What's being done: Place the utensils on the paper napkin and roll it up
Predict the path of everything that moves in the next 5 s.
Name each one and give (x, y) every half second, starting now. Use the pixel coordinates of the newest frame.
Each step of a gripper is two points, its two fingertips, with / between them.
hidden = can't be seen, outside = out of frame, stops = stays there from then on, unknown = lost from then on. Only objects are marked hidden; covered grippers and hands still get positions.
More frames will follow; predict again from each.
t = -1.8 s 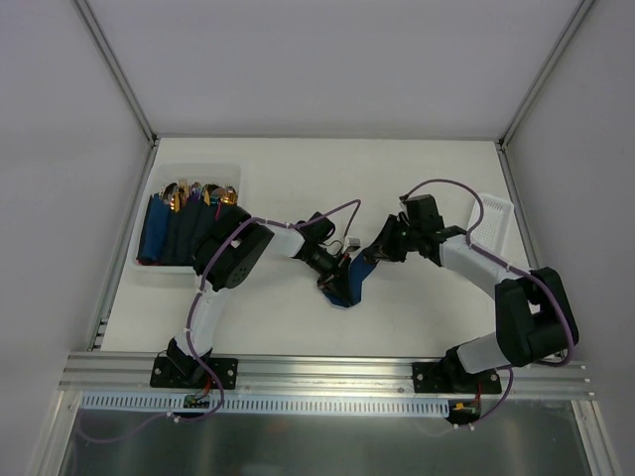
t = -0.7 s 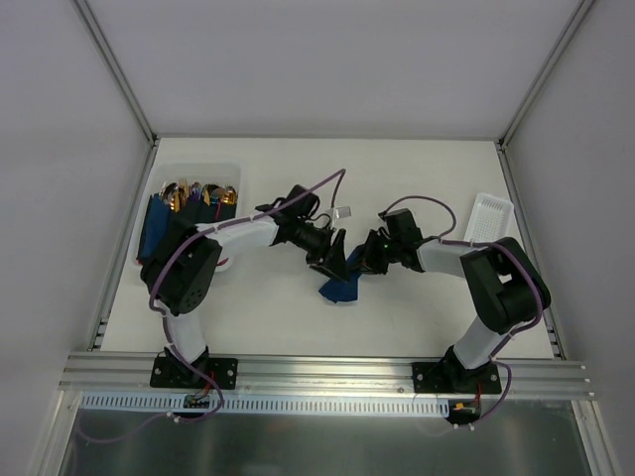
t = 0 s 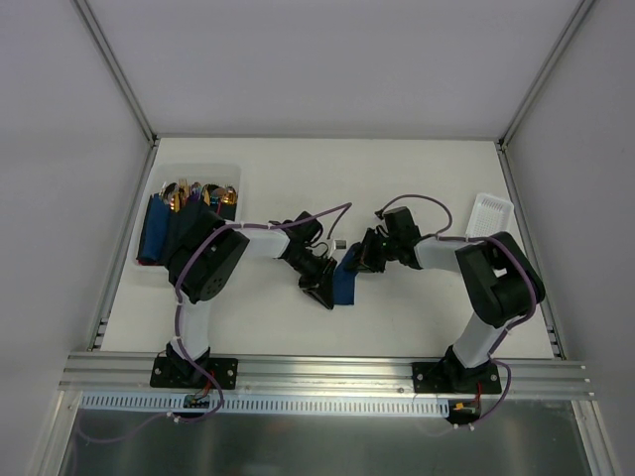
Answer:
robot's left gripper: (330, 306)/(332, 306) (330, 288)/(333, 288) (340, 274)/(343, 273) (332, 285)/(335, 284) (328, 290)/(331, 290) (319, 315)/(322, 315) (331, 283)/(332, 283) (335, 299)/(338, 298) (321, 272)/(332, 275) (323, 280)/(334, 286) (333, 282)/(335, 284)

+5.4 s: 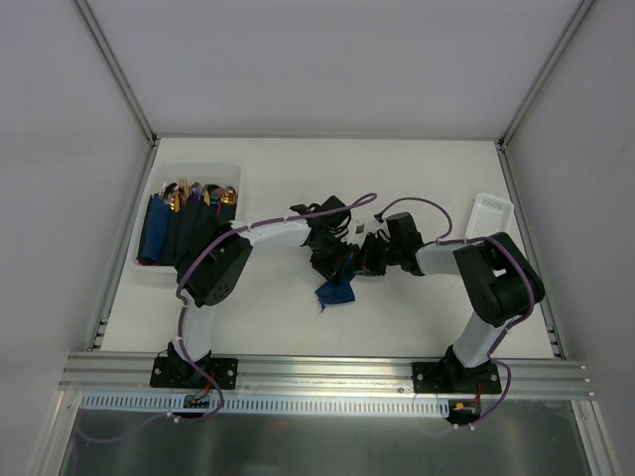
blue napkin utensil roll: (339, 278) (339, 278) (339, 278) (339, 278) (339, 278) (337, 276) (337, 273) (339, 270) (339, 271) (340, 269) (343, 260)
robot's left gripper: (333, 282)/(336, 284) (331, 281)/(338, 283) (330, 280)/(337, 281) (334, 282)/(335, 282) (335, 281)/(336, 281) (333, 278)/(334, 278) (333, 273)/(334, 274) (337, 270)/(338, 270) (336, 274)/(337, 274) (338, 271)/(338, 272) (331, 264)/(341, 265)
robot's right gripper: (346, 271)/(346, 271) (346, 271)/(346, 271) (346, 271)/(346, 271) (346, 271)/(346, 271) (352, 268)/(358, 271) (355, 264)/(372, 272) (345, 261)/(359, 271) (343, 259)/(354, 269) (345, 253)/(348, 257) (344, 253)/(345, 255) (345, 243)/(346, 243)

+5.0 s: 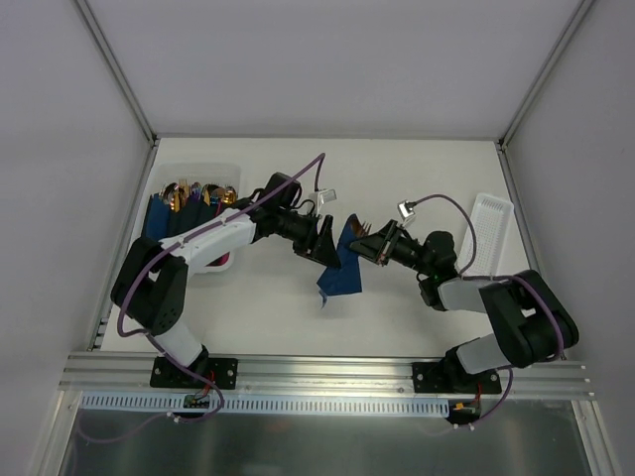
blue napkin utensil roll: (343, 260) (340, 260) (338, 262) (331, 249) (325, 236) (317, 215) (317, 213) (320, 211) stops
robot's left gripper: (331, 263)/(341, 265) (333, 266)/(340, 268) (338, 261)/(342, 263) (342, 259)/(343, 259) (333, 242)/(333, 242) (314, 210)/(316, 210) (318, 210)/(319, 210) (324, 210)/(325, 210) (328, 210)/(329, 210) stops
robot's right gripper: (345, 243)/(346, 243) (338, 242)/(338, 242) (335, 244)/(335, 244) (334, 242)/(334, 242) (349, 228)/(360, 231) (347, 222)/(351, 221) (327, 231)/(338, 229) (320, 228)/(337, 225) (322, 228)/(337, 225) (320, 226)/(328, 224) (321, 226)/(325, 225)

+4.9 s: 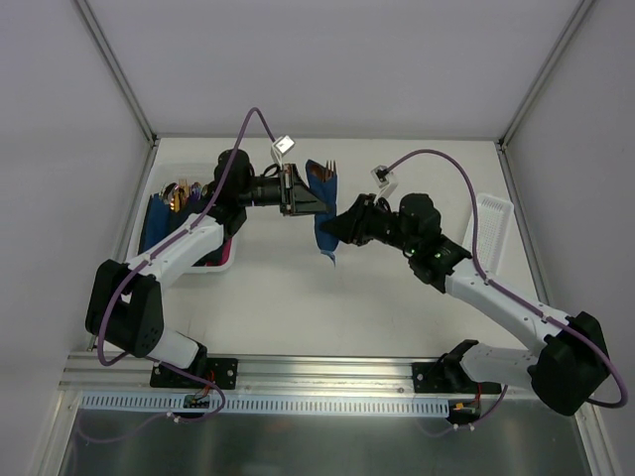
blue napkin utensil roll: (324, 210) (324, 213) (324, 210) (320, 212) (316, 214) (312, 217) (300, 217) (238, 204) (174, 202) (157, 218) (158, 222)
robot's left gripper: (331, 208)/(331, 208) (327, 218)/(331, 219) (315, 218)/(324, 222) (319, 219)/(327, 220) (323, 221)/(324, 221) (321, 224)/(321, 225) (306, 222)/(307, 222) (239, 208)/(240, 209) (178, 206)/(180, 206) (163, 221)/(164, 221) (166, 227)/(167, 227)
robot's right gripper: (321, 225)/(326, 224) (322, 232)/(325, 231) (321, 224)/(323, 224) (315, 228)/(318, 227) (314, 231)/(316, 230) (313, 231)/(319, 229) (317, 229)/(329, 227) (325, 231)/(340, 228) (318, 237)/(334, 235) (314, 243)/(329, 242) (314, 245)/(329, 244)

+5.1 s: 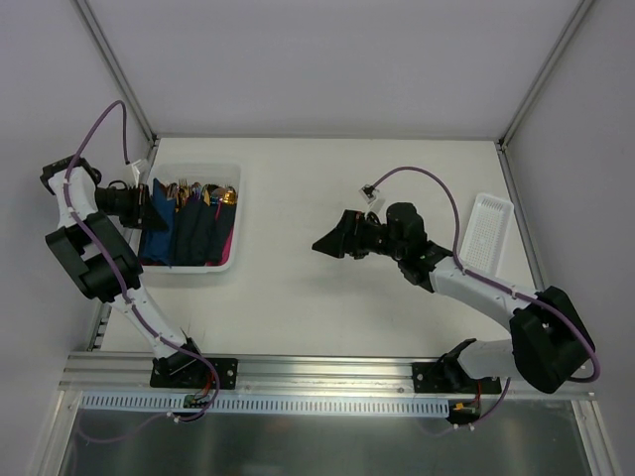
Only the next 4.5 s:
robot's left gripper: (167, 227)/(168, 227) (174, 233)/(175, 232) (172, 234)/(176, 232) (165, 230)/(174, 227) (161, 226)/(169, 224) (166, 229)/(168, 229) (168, 231)/(175, 229) (153, 220)/(168, 218) (160, 188)/(190, 198) (253, 215)/(277, 230)
robot's right gripper: (314, 245)/(329, 245) (313, 245)/(329, 245) (314, 246)/(329, 246) (315, 245)/(330, 245) (318, 245)/(333, 245) (319, 246)/(334, 246) (321, 246)/(335, 246) (322, 246)/(336, 246) (338, 251)/(358, 248) (376, 259)/(403, 257)

